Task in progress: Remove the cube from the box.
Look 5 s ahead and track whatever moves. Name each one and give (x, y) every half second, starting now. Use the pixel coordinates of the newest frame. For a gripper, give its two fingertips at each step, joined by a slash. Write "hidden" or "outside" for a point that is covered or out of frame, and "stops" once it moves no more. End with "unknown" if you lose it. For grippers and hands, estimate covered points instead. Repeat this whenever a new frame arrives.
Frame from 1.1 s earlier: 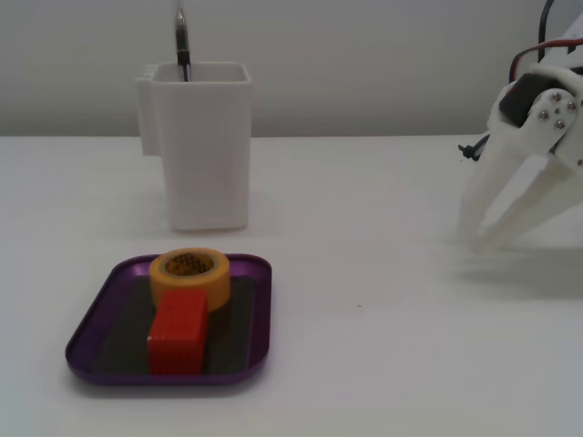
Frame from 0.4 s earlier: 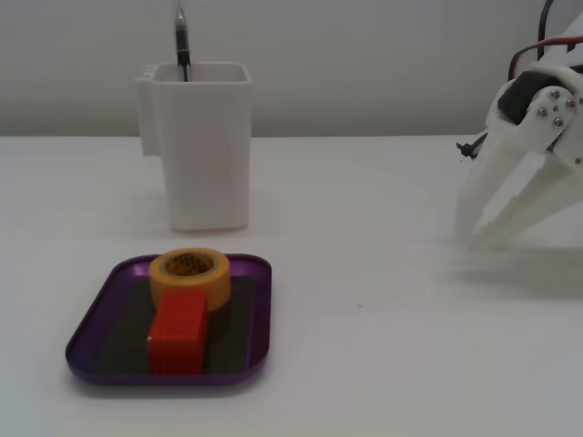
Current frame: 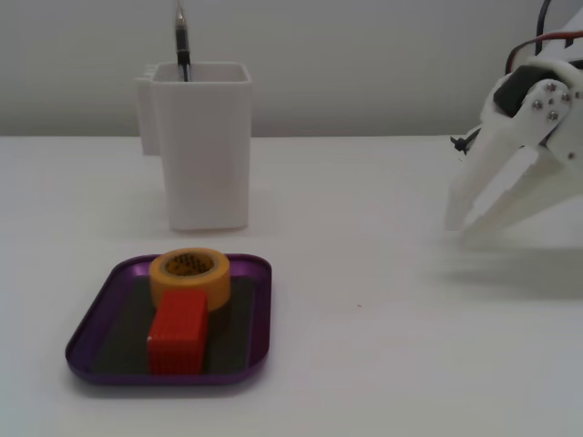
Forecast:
red block: (178, 331) (178, 331) (178, 331) (176, 331) (175, 331) (185, 331) (196, 271) (203, 60) (368, 166) (433, 251) (424, 266)
white robot gripper: (451, 229)/(461, 240) (407, 116)/(433, 136) (185, 206)/(291, 242) (155, 254)/(254, 281) (125, 302)/(218, 321) (139, 320)/(219, 333) (166, 272)/(227, 281) (172, 65)/(235, 81) (337, 169)/(397, 168) (395, 244)/(458, 246) (368, 239)/(448, 254)

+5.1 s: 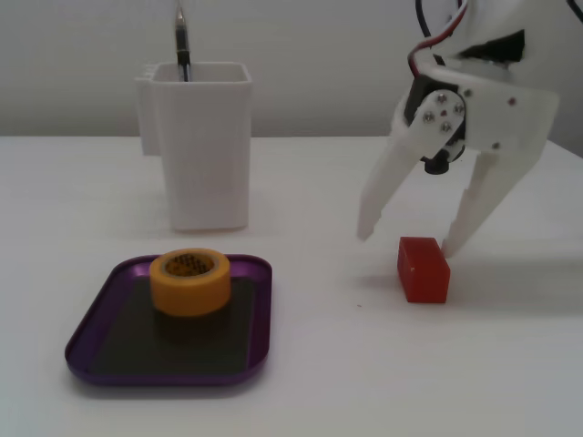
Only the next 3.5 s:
white robot gripper: (363, 239)/(445, 256) (377, 169)/(447, 207) (387, 153)/(446, 205) (427, 206)/(472, 237) (455, 228)/(484, 247) (477, 243)/(490, 252) stops

